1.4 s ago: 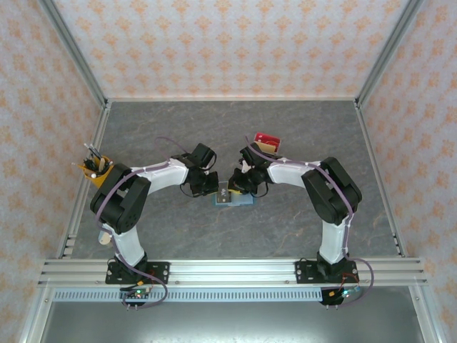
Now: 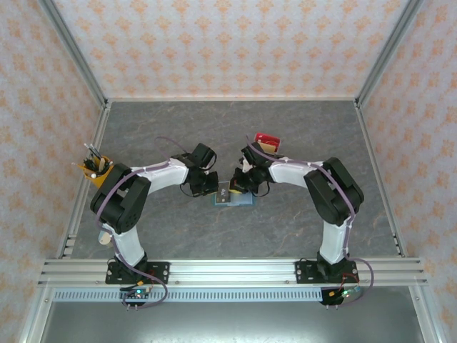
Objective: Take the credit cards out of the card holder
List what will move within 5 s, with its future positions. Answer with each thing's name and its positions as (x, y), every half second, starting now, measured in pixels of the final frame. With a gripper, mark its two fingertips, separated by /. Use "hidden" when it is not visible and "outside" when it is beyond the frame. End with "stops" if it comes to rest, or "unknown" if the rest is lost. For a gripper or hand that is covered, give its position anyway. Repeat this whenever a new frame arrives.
black credit card: (224, 192) (227, 193) (228, 194) (227, 194) (231, 189) (246, 168) (259, 143) (261, 145) (263, 155) (262, 158) (261, 159)
robot's left gripper: (214, 192)/(215, 192) (211, 190)/(214, 189) (220, 192)/(221, 192) (220, 193)/(221, 193) (217, 193)/(219, 193) (179, 172)/(196, 166) (153, 171)/(179, 164) (150, 170)/(177, 166) stops
robot's right gripper: (231, 190)/(231, 190) (236, 191)/(236, 191) (235, 190)/(235, 190) (231, 190)/(233, 190) (232, 190)/(232, 190) (252, 163)/(252, 163) (265, 136)/(265, 136) (263, 146)/(263, 146) (263, 149)/(263, 149) (262, 148)/(263, 143) (270, 134)/(281, 126)

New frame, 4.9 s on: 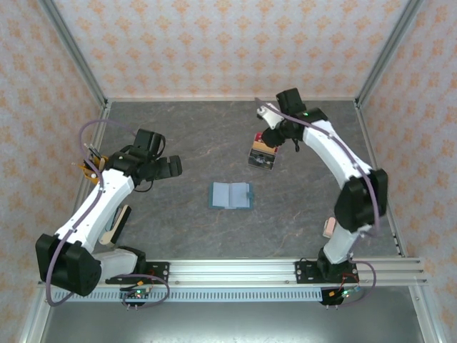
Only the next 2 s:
robot's left gripper: (148, 172)/(175, 167) (135, 168)/(163, 160) (123, 170)/(151, 162) (123, 173)/(150, 168) (133, 164)/(158, 161)
robot's right gripper: (266, 139)/(274, 132) (301, 128)/(331, 131) (328, 147)/(354, 160) (318, 157)/(342, 166) (310, 157)/(335, 163)

